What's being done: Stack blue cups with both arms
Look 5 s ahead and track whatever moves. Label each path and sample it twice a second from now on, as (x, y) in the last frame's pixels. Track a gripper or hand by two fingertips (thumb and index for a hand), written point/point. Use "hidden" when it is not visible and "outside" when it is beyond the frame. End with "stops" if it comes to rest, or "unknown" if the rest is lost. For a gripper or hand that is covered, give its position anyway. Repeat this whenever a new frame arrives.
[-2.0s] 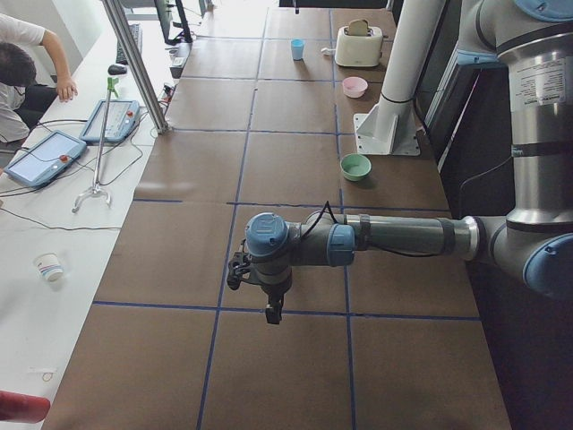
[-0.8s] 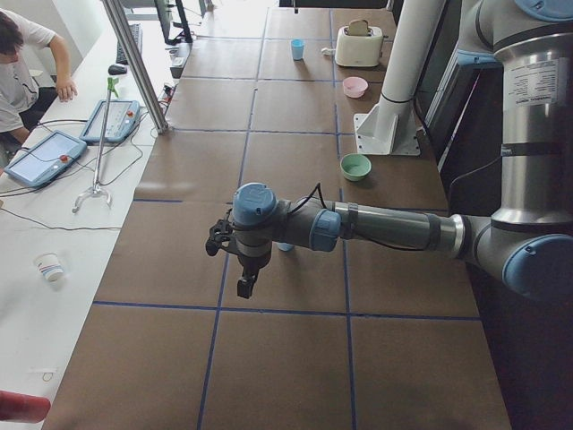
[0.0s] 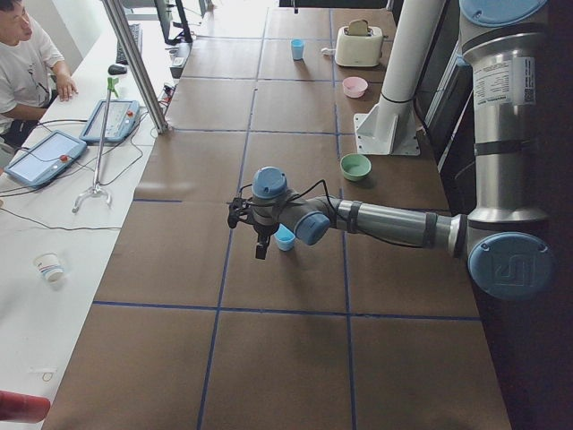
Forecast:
light blue cup: (285, 237) (285, 237) (285, 237) (285, 237) (281, 219) (276, 191) (274, 160) (277, 124) stops
left gripper: (260, 259)/(263, 254) (269, 258)/(272, 252) (278, 257)/(281, 250) (281, 253)/(284, 248) (278, 232)/(280, 229) (273, 203)/(274, 199) (272, 168)/(273, 164) (276, 128)/(277, 125) (267, 139)/(266, 135) (258, 149)/(256, 145) (248, 159)/(245, 155)
hand on the right: (59, 95)/(64, 100) (48, 90)/(52, 97) (37, 85)/(40, 93) (31, 84)/(33, 93) (29, 88)/(32, 97) (29, 94)/(32, 102) (28, 99)/(32, 106) (26, 103)/(31, 109) outside outside outside
hand on the left: outside outside (51, 81)/(61, 87) (52, 80)/(62, 86) (49, 86)/(59, 90) (45, 94)/(53, 98) (43, 99)/(50, 103) outside outside outside outside

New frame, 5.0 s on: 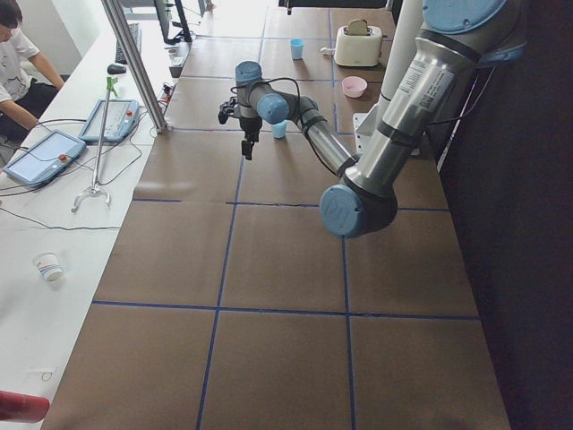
light blue cup: (297, 49) (297, 49) (297, 49) (297, 49) (297, 49) (297, 49) (291, 53) (285, 56) (280, 67) (278, 85) (280, 99)
left gripper: (248, 159)/(244, 155) (246, 250)/(248, 246) (249, 314)/(254, 309) (262, 323)/(266, 318) (266, 325)/(270, 320) stops
right gripper: (289, 14)/(289, 13) (284, 19)/(285, 17) (283, 25)/(284, 23) (290, 34)/(291, 32) (295, 40)/(295, 38) (299, 45)/(299, 42) (292, 48)/(293, 45) (286, 51)/(286, 48) (280, 62)/(280, 59) (280, 79)/(278, 77) (283, 94)/(281, 91)

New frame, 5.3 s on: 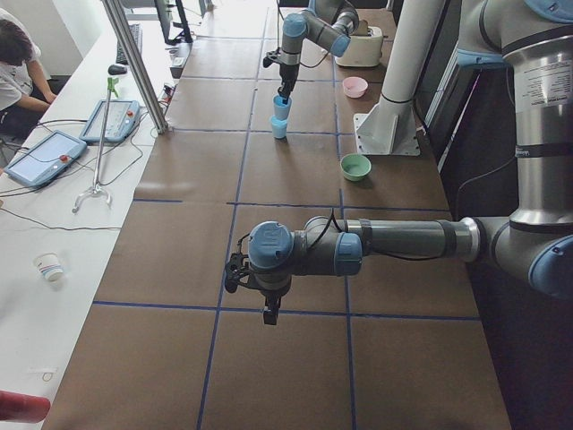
light blue cup: (282, 107) (279, 121) stops
right gripper: (285, 102)/(283, 99) (283, 107)/(280, 101) (277, 105)/(274, 98) (277, 77)/(275, 72) (278, 42)/(277, 38) (281, 15)/(280, 13) (286, 13)/(286, 10) (292, 10)/(292, 8) (296, 8)/(296, 6) stops

